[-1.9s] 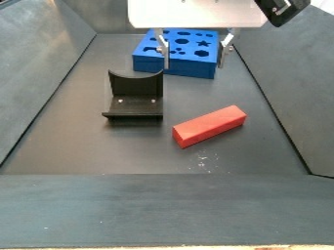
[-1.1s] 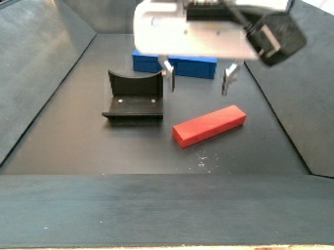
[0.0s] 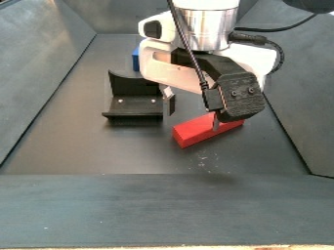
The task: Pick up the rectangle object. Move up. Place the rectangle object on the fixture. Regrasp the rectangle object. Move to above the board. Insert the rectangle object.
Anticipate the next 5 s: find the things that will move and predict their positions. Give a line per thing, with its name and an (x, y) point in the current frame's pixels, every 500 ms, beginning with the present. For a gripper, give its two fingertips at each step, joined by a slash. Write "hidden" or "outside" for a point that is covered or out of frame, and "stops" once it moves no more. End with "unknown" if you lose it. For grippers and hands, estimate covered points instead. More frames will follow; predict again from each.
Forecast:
red rectangular block: (209, 126) (209, 126) (209, 126) (209, 126) (204, 125) (204, 123) (208, 123) (210, 113) (211, 100) (212, 86) (216, 70)
gripper: (173, 114)/(212, 127) (175, 118)/(212, 132) (176, 121)/(213, 136) (177, 122)/(213, 138) (187, 126)/(203, 133) (189, 127)/(206, 134) (194, 127)/(211, 134) (194, 114)/(212, 121) (194, 103)/(213, 111) (195, 90)/(215, 98) (198, 71)/(219, 79)

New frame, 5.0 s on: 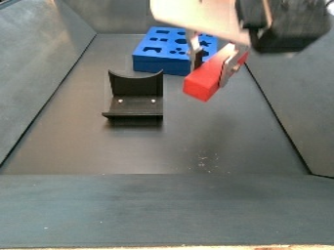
red rectangular block: (216, 70) (218, 49) (186, 55) (163, 59) (144, 54) (131, 29) (134, 26) (134, 32) (136, 53) (137, 66) hidden
gripper: (198, 71)/(219, 79) (198, 52)/(221, 59) (171, 61)/(194, 65) (148, 65)/(169, 67) (130, 60)/(151, 63) (120, 35)/(142, 36) (122, 32)/(144, 31) (123, 35)/(145, 34) (127, 64)/(146, 63) (126, 89)/(144, 88) (114, 95)/(152, 94)

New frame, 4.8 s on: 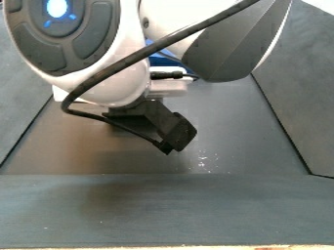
gripper: (125, 95)/(142, 95) (111, 84)/(151, 83) (106, 60)/(149, 59) (101, 31)/(146, 29) outside outside outside outside outside outside (113, 25)/(155, 23)

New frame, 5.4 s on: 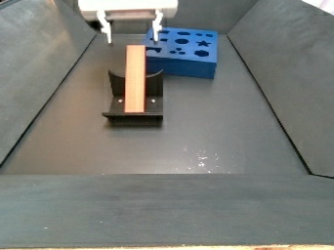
red rectangular block: (135, 79) (135, 78) (137, 65) (139, 36) (140, 9) (139, 0) hidden hidden hidden hidden hidden
gripper: (115, 48)/(154, 46) (119, 70)/(154, 68) (130, 56)/(147, 55) (131, 26)/(148, 25) outside outside outside outside outside outside outside

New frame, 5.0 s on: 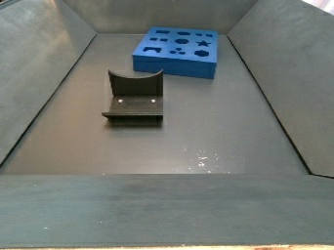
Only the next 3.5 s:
red rectangular block: hidden (166, 0) (162, 0) (163, 0) (164, 2) (162, 6) (163, 10) (163, 14)
gripper: outside outside outside outside outside outside outside (157, 8)/(168, 9)

